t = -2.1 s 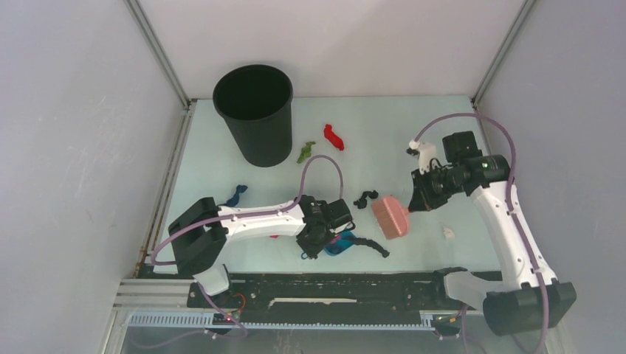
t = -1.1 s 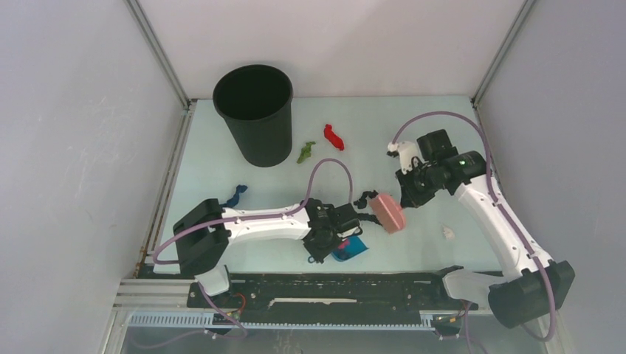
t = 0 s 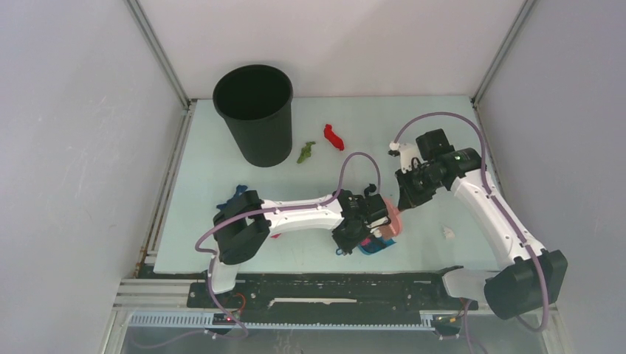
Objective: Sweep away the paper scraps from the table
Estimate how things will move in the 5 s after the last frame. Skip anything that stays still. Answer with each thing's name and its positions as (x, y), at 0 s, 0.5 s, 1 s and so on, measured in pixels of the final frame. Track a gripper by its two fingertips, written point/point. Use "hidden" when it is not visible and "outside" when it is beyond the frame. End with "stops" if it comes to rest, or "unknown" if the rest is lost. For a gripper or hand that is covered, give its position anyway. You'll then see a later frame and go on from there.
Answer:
blue dustpan: (371, 242) (371, 238) (379, 218) (352, 157) (307, 95) (271, 63) (257, 57) (265, 77) (257, 141) (240, 160) (240, 163)
pink hand brush: (390, 216) (410, 193) (419, 186) (407, 187) (398, 191) (398, 191) (399, 190) (385, 192) (333, 192) (289, 171) (294, 172)
magenta paper scrap: (365, 241) (366, 236) (372, 219) (346, 160) (307, 105) hidden hidden hidden hidden hidden hidden
long black paper scrap: (378, 240) (377, 235) (382, 216) (355, 152) (308, 92) (266, 83) hidden hidden hidden hidden hidden
white paper scrap: hidden (384, 215) (395, 202) hidden hidden hidden hidden hidden (396, 201) stops
robot's left gripper: (343, 250)/(345, 253) (343, 246)/(345, 249) (348, 231)/(350, 234) (328, 180)/(331, 182) (296, 126)/(300, 126) (289, 96)/(290, 94) (279, 82)/(276, 80) (285, 99)/(285, 97) (265, 185)/(268, 185) (250, 196)/(253, 196) (250, 198)/(253, 197)
robot's right gripper: (402, 207)/(402, 207) (427, 187)/(427, 187) (440, 182)/(440, 182) (428, 186)/(428, 186) (420, 189)/(420, 189) (421, 189)/(421, 189) (422, 188)/(422, 188) (417, 188)/(417, 188) (356, 181)/(356, 181) (305, 163)/(305, 163) (311, 165)/(311, 165)

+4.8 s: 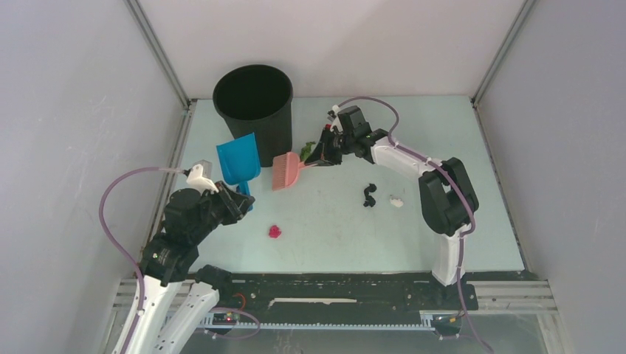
blue dustpan: (239, 163) (244, 161) (252, 161) (257, 161) (259, 166) (264, 171) (285, 185) (322, 204) (335, 217) (346, 227) (356, 227)
pink hand brush: (291, 169) (303, 177) (361, 187) (374, 162) (341, 127) (348, 147) (382, 182) (413, 164) (429, 158) (411, 181) (382, 207)
red paper scrap: (334, 137) (334, 137) (334, 137) (334, 137) (334, 137) (349, 156) (383, 192) (385, 198) (385, 198) (385, 199) hidden
curled black paper scrap: (370, 195) (370, 195) hidden (373, 198) (373, 198) (373, 198) (379, 209) (381, 215) (381, 215) (381, 216) (365, 227)
small dark blue paper scrap: hidden (287, 175) (345, 185) (363, 190) (365, 191) (365, 191) (374, 204) (374, 207) (374, 207) (374, 208) hidden
white paper scrap: (396, 201) (396, 201) (396, 201) (396, 201) (396, 201) (396, 201) (397, 202) (402, 205) (402, 205) (399, 208) (375, 227)
robot's left gripper: (250, 198)/(252, 197) (253, 196)/(256, 195) (260, 194)/(262, 193) (265, 194)/(267, 194) (265, 198)/(267, 198) (266, 204)/(269, 203) (280, 215)/(283, 215) (298, 227)/(301, 229) (306, 232)/(308, 235) (317, 233)/(319, 236) (330, 230)/(332, 233)
robot's right gripper: (307, 164)/(307, 164) (321, 171)/(321, 171) (377, 182)/(377, 182) (397, 165)/(397, 165) (355, 115)/(355, 115) (364, 148)/(364, 148) (402, 184)/(402, 184) (437, 158)/(437, 158) (448, 151)/(448, 151) (416, 179)/(416, 179) (389, 196)/(389, 196)

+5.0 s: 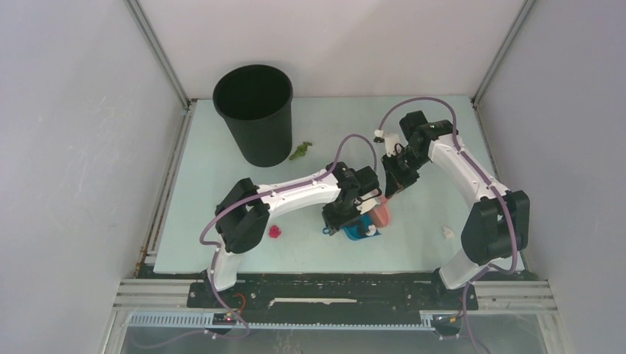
blue dustpan: (357, 227) (352, 230) (347, 233) (335, 240) (334, 240) (338, 238) (340, 235) (344, 229) (343, 224) (351, 210) (346, 177)
pink hand brush: (379, 209) (387, 200) (394, 191) (355, 174) (358, 177) (378, 150) (365, 176) (365, 198) (370, 195) (390, 179) (387, 192)
red paper scrap: hidden hidden hidden (346, 201) (346, 201) (350, 195) (350, 194) hidden hidden (356, 187) (348, 154)
curled black paper scrap: (363, 229) (357, 231) (351, 233) (338, 238) (336, 238) (341, 236) (343, 233) (346, 227) (345, 223) (350, 209) (345, 177)
small dark blue paper scrap: hidden hidden (354, 223) (352, 221) (351, 220) (352, 220) (352, 219) (353, 217) (352, 215) (360, 199) (356, 165)
white paper scrap: (372, 230) (366, 232) (360, 235) (348, 239) (347, 239) (352, 237) (353, 233) (354, 228) (352, 225) (357, 211) (353, 178)
robot's left gripper: (330, 231)/(332, 233) (324, 233)/(325, 236) (321, 239)/(323, 241) (304, 255)/(306, 257) (306, 254)/(309, 256) (311, 250)/(313, 252) (312, 248)/(314, 251) (317, 239)/(320, 241) (317, 238)/(319, 240) (324, 228)/(326, 230) (325, 202)/(327, 204)
robot's right gripper: (388, 196)/(388, 196) (399, 193)/(399, 193) (413, 181)/(413, 181) (376, 162)/(376, 162) (375, 169)/(375, 169) (398, 145)/(398, 145) (377, 167)/(377, 167) (376, 190)/(376, 190) (383, 185)/(383, 185) (413, 167)/(413, 167) (410, 187)/(410, 187)

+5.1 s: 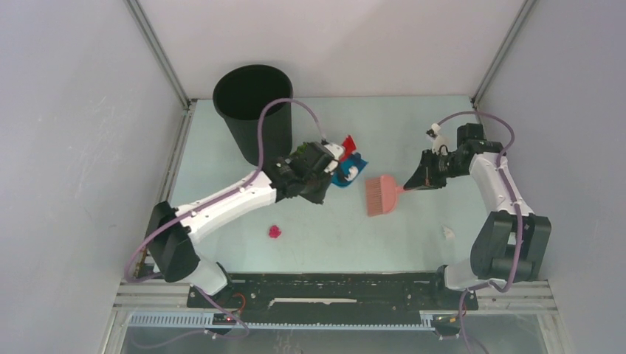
blue dustpan: (345, 172) (310, 126) (287, 86) (274, 68) (256, 60) (253, 62) (263, 88) (243, 123) (222, 140) stops
pink hand brush: (386, 194) (380, 201) (376, 203) (376, 204) (377, 205) (375, 206) (360, 212) (299, 238) (236, 222) (226, 212) (270, 199)
red paper scrap: (346, 149) (306, 103) (278, 65) (254, 63) hidden hidden hidden hidden hidden hidden hidden
long dark blue paper scrap: hidden (232, 199) (232, 199) (232, 199) (232, 199) (232, 199) (232, 199) (232, 199) (232, 199) hidden (272, 187)
curled black paper scrap: (344, 172) (309, 128) (287, 90) (270, 77) hidden hidden hidden hidden hidden hidden hidden
small dark blue paper scrap: (355, 159) (317, 113) (291, 76) (270, 61) hidden hidden hidden hidden hidden hidden hidden
white paper scrap: (352, 173) (318, 126) (296, 88) (279, 71) hidden hidden hidden hidden hidden hidden hidden
robot's left gripper: (319, 194)/(322, 196) (289, 156)/(293, 157) (279, 121)/(282, 120) (282, 106)/(284, 104) (275, 89)/(274, 87) (270, 85)/(267, 83) (278, 123)/(278, 122) (256, 164)/(258, 163) (239, 176)/(241, 176) stops
robot's right gripper: (407, 187)/(407, 187) (401, 194)/(401, 194) (398, 195)/(398, 195) (397, 196)/(397, 196) (398, 196)/(398, 196) (397, 197)/(397, 197) (383, 201)/(383, 201) (316, 217)/(316, 217) (251, 200)/(251, 200) (238, 194)/(238, 194) (270, 205)/(270, 205)

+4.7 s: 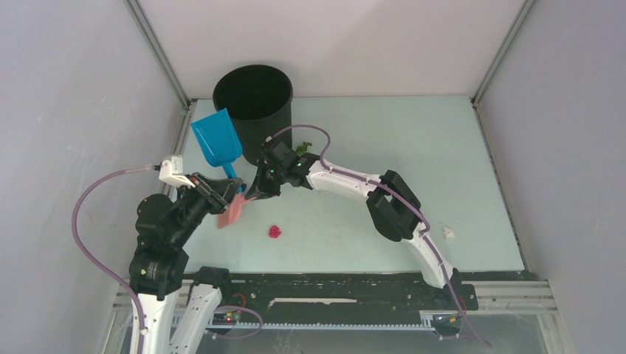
blue dustpan: (219, 144) (222, 144) (223, 143) (224, 143) (226, 146) (231, 144) (236, 144) (234, 149) (235, 153) (250, 161) (286, 177)
pink hand brush: (233, 209) (305, 188) (310, 196) (295, 215) (287, 233) (325, 202) (348, 169) (319, 152) (311, 149) (345, 170) (373, 169)
green paper scrap: (301, 150) (301, 150) (301, 150) (301, 150) (301, 150) (301, 150) (301, 150) (300, 151) (299, 152) hidden (350, 183)
long dark blue paper scrap: (235, 198) (307, 177) (342, 173) (360, 173) (359, 173) (362, 172) (365, 171) (365, 171) (365, 171) (365, 171) hidden
magenta paper scrap: (275, 232) (275, 232) (275, 232) (275, 232) hidden hidden (352, 188) (352, 188) (352, 188) (352, 188) (357, 191)
robot's left gripper: (237, 178)/(240, 178) (239, 179)/(242, 178) (241, 178)/(243, 177) (241, 179)/(243, 179) (242, 181)/(245, 180) (247, 181)/(249, 180) (249, 178)/(251, 177) (247, 185)/(249, 185) (247, 187)/(250, 187) (253, 193)/(255, 192) (278, 209)/(281, 209)
robot's right gripper: (250, 197)/(250, 197) (311, 192)/(311, 192) (371, 176)/(371, 176) (307, 195)/(307, 195) (304, 214)/(304, 214) (358, 181)/(358, 181) (370, 149)/(370, 149) (330, 121)/(330, 121) (325, 145)/(325, 145) (370, 171)/(370, 171) (404, 155)/(404, 155)

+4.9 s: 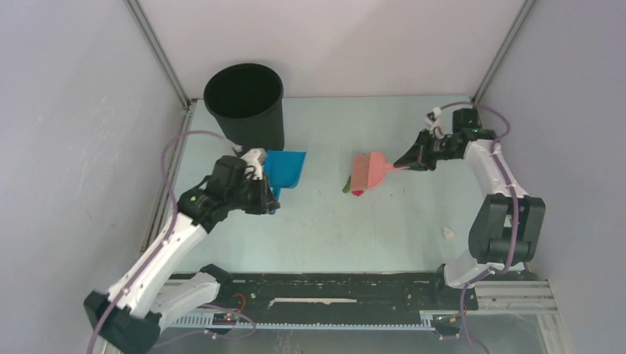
blue dustpan: (283, 174) (302, 190) (320, 205) (333, 212) (336, 210) (338, 203) (343, 194) (346, 174) (320, 125) (282, 80) (258, 65)
pink hand brush: (373, 170) (373, 164) (373, 158) (366, 168) (351, 192) (358, 181) (375, 163) (385, 180) (376, 198) (363, 203) (363, 203)
green paper scrap: (350, 183) (351, 182) (352, 181) (350, 186) hidden hidden (345, 178) (344, 159) (314, 115) (269, 80) hidden
long dark blue paper scrap: hidden hidden (365, 171) (360, 183) (350, 206) (353, 197) (359, 184) (361, 159) (330, 107) (278, 69) hidden
magenta paper scrap: (357, 191) (357, 191) (357, 191) (351, 195) (337, 205) (341, 197) (347, 186) (350, 165) (324, 120) (281, 86) hidden
robot's left gripper: (275, 204)/(278, 205) (286, 231)/(289, 232) (303, 225)/(305, 227) (309, 225)/(311, 227) (312, 223)/(314, 225) (312, 222)/(314, 224) (319, 208)/(321, 210) (323, 199)/(325, 201) (312, 157)/(315, 157) (283, 107)/(286, 106) (274, 92)/(273, 91)
robot's right gripper: (397, 165)/(397, 165) (416, 140)/(416, 140) (393, 123)/(393, 123) (369, 160)/(369, 160) (354, 178)/(354, 178) (367, 170)/(367, 170) (388, 150)/(388, 150) (407, 150)/(407, 150) (395, 190)/(395, 190) (389, 192)/(389, 192) (389, 192)/(389, 192)

